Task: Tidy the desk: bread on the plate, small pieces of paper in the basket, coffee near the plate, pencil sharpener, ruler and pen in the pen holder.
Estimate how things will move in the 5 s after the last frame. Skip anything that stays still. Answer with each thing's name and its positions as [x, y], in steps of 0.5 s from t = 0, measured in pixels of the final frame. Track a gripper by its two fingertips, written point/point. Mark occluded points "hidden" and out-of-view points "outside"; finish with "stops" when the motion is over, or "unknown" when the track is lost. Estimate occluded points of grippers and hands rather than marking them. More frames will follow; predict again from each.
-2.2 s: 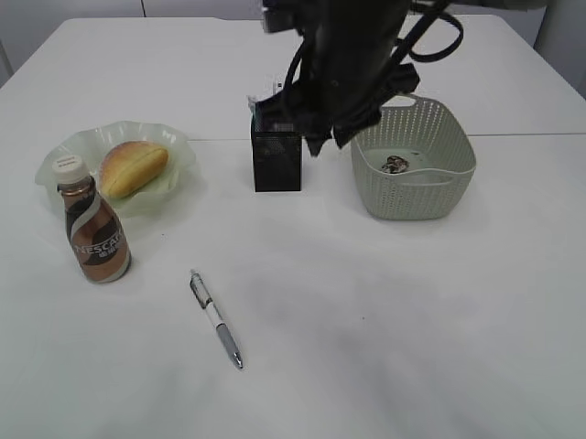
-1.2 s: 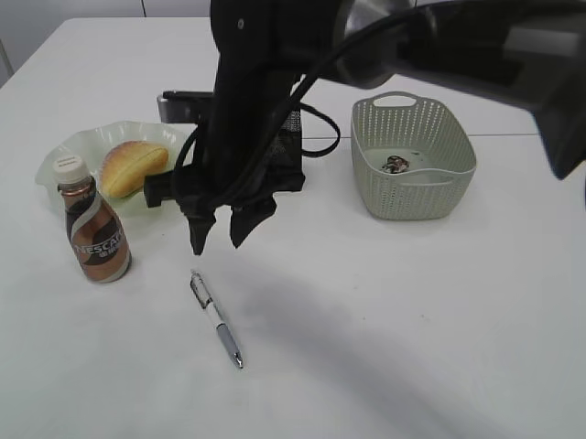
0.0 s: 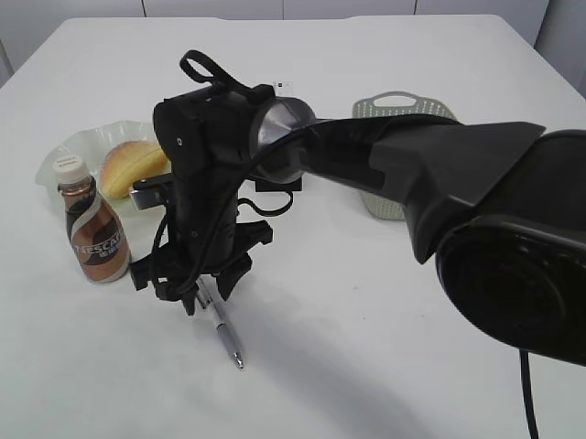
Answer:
white and grey pen: [216, 319] [216, 319] [216, 319] [216, 319] [216, 319] [216, 319] [218, 319] [219, 307] [219, 291] [270, 301] [254, 211]
robot's right gripper: [184, 309]/[215, 295] [189, 319]/[220, 305] [192, 324]/[220, 311] [193, 324]/[220, 311] [193, 323]/[221, 311] [197, 323]/[224, 310] [200, 322]/[223, 311] [211, 316]/[217, 312] [207, 291]/[213, 287] [258, 300]/[264, 296] [245, 214]/[251, 209]

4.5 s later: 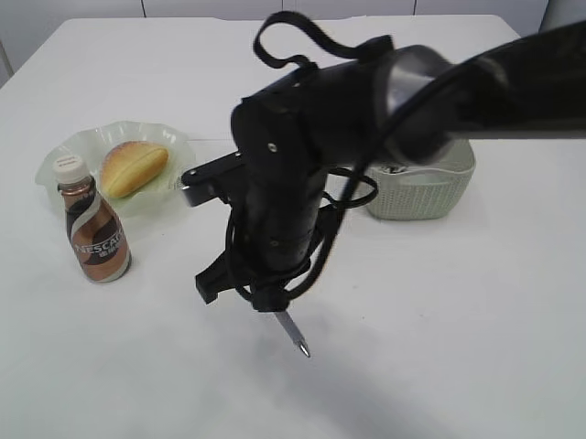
white and grey pen: [272, 302] [254, 209] [260, 158] [267, 106] [273, 55] [275, 72] [275, 82] [276, 98] [277, 128] stops
robot's right gripper: [258, 298]/[264, 294] [245, 210]/[251, 206] [294, 66]/[301, 63] [276, 57]/[282, 54] [270, 52]/[275, 50] [274, 75]/[278, 73] [273, 81]/[278, 79] [275, 89]/[280, 87] [269, 101]/[289, 92] [277, 96]/[300, 88] [319, 49]/[350, 47]

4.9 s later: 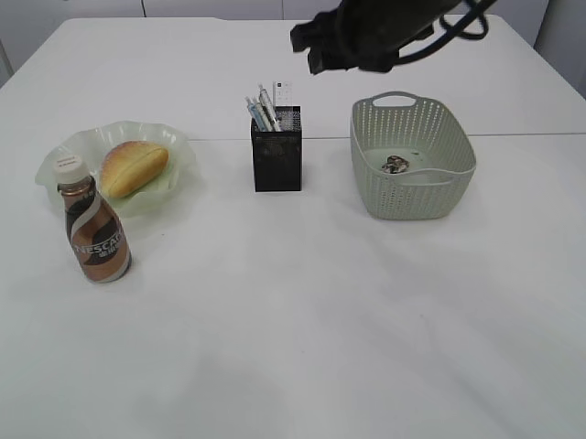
robot's right gripper: [312, 66]/[342, 62] outside outside outside stops

